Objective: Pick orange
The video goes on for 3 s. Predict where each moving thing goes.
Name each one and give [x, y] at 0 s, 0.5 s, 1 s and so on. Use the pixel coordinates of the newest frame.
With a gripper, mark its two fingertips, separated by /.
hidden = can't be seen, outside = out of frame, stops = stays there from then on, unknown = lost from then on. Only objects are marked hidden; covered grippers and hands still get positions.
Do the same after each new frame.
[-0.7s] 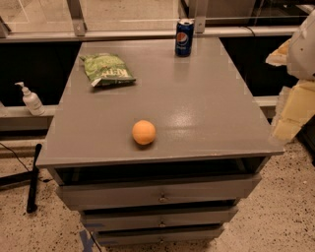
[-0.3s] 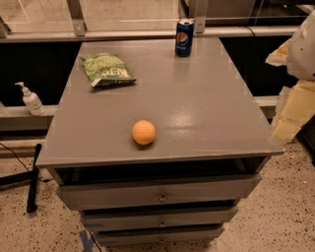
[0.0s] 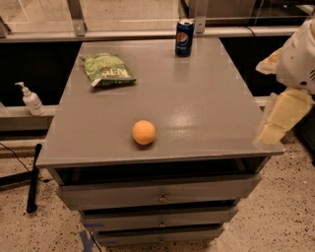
robot gripper: [259, 145]/[257, 68] [198, 152]/[208, 84] [161, 156]/[176, 93] [135, 159]/[154, 97] [128, 154]/[145, 103] [130, 145]/[141, 110] [132, 136]/[138, 116]

